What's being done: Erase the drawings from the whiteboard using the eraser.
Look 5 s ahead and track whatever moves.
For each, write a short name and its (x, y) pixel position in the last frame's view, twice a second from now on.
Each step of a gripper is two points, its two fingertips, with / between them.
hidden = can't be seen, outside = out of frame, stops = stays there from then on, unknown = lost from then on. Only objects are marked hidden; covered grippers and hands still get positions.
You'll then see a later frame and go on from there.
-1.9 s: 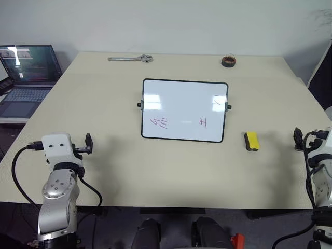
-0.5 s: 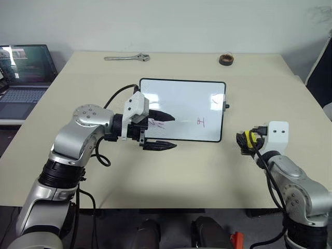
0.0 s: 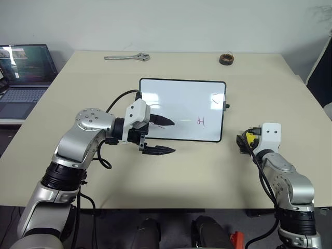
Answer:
yellow and black eraser: (252, 141) (253, 140) (231, 112) (225, 105) (220, 99) (215, 95) (215, 105) (217, 130) (216, 143) (211, 129) (211, 118)
left gripper: (175, 124)/(176, 150) (174, 125)/(175, 151) (172, 112)/(182, 133) (173, 111)/(183, 133) (174, 111)/(185, 132) (175, 110)/(186, 132) (169, 112)/(181, 133) (152, 123)/(164, 142) (147, 133)/(158, 152) (153, 136)/(162, 156) (153, 136)/(163, 156)
right gripper: (238, 136)/(263, 134) (246, 135)/(258, 133) (223, 107)/(236, 107) (217, 101)/(230, 100) (212, 96)/(225, 94) (207, 92)/(220, 90) (205, 102)/(219, 100) (204, 129)/(217, 125) (202, 143)/(215, 137) (199, 129)/(211, 123) (203, 117)/(213, 112)

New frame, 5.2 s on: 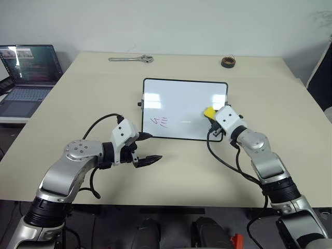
yellow and black eraser: (213, 116) (211, 131) (203, 136) (197, 138) (187, 132) (171, 114) (167, 116) (159, 118) (157, 113) (158, 117) (179, 122)
left gripper: (153, 136)/(162, 156) (146, 133)/(158, 153) (129, 129)/(143, 146) (111, 135)/(128, 149) (113, 135)/(130, 149) (121, 133)/(136, 148) (122, 135)/(136, 150) (122, 135)/(136, 150) (123, 136)/(137, 151) (124, 136)/(137, 151) (141, 132)/(154, 149)
right gripper: (205, 115)/(216, 110) (201, 131)/(211, 125) (190, 137)/(202, 131) (184, 140)/(195, 132) (176, 133)/(185, 126) (164, 115)/(170, 108) (159, 119)/(165, 111) (152, 122)/(156, 113) (149, 117)/(153, 107) (150, 121)/(153, 112) (171, 125)/(178, 118)

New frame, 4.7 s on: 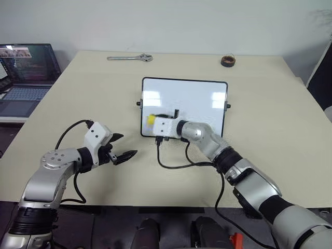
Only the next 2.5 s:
yellow and black eraser: (158, 120) (193, 124) (228, 129) (251, 132) (253, 133) (255, 134)
left gripper: (124, 135)/(137, 150) (153, 130)/(164, 148) (181, 124)/(191, 145) (205, 124)/(213, 148) (207, 126)/(215, 149) (196, 121)/(207, 143)
right gripper: (151, 124)/(155, 115) (185, 125)/(193, 119) (219, 126)/(231, 124) (242, 126)/(256, 124) (244, 123)/(265, 122) (240, 110)/(265, 108)

